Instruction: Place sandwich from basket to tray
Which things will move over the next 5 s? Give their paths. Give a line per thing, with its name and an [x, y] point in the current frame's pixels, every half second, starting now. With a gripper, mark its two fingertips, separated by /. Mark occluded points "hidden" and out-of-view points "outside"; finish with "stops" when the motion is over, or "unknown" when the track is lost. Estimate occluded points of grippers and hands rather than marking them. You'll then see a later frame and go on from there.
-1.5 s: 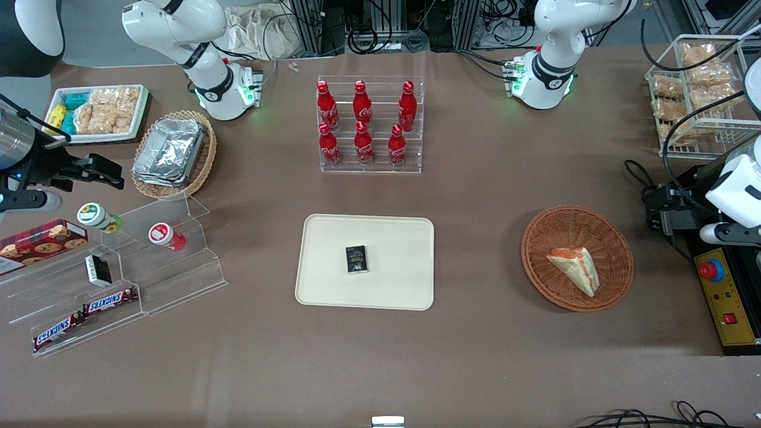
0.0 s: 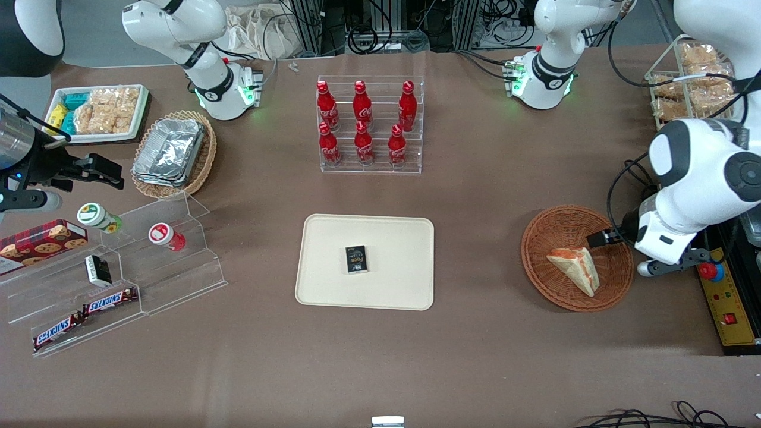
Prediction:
triangular sandwich: [575, 269] [575, 269] [575, 269] [581, 260] [584, 233] [525, 235] [466, 236] [436, 245] [423, 256] stops
gripper: [592, 250]/[626, 241] [578, 266]/[604, 251] [574, 275]/[595, 258] [584, 263]/[590, 257] [604, 226]/[609, 223] [555, 214]/[561, 211] [460, 220]/[466, 220] [430, 237]/[436, 238] [419, 253]/[424, 253] [406, 254]/[426, 254] [447, 249]/[484, 243]

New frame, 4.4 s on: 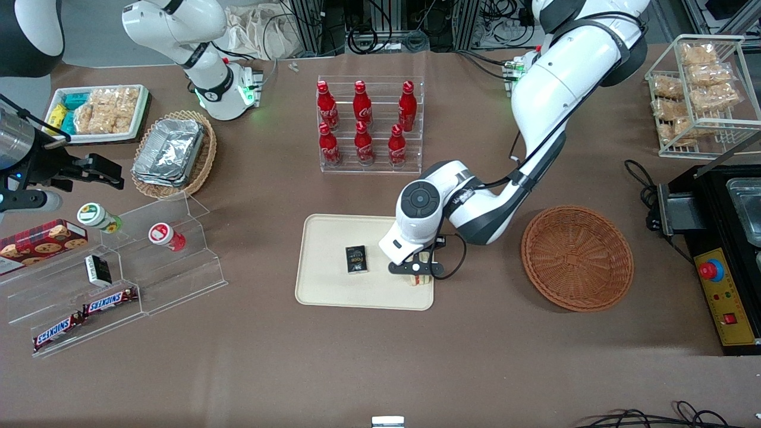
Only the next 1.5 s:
gripper: [408, 254]/[423, 254] [434, 252]/[470, 248] [509, 228]/[551, 217] [578, 207]/[626, 204]

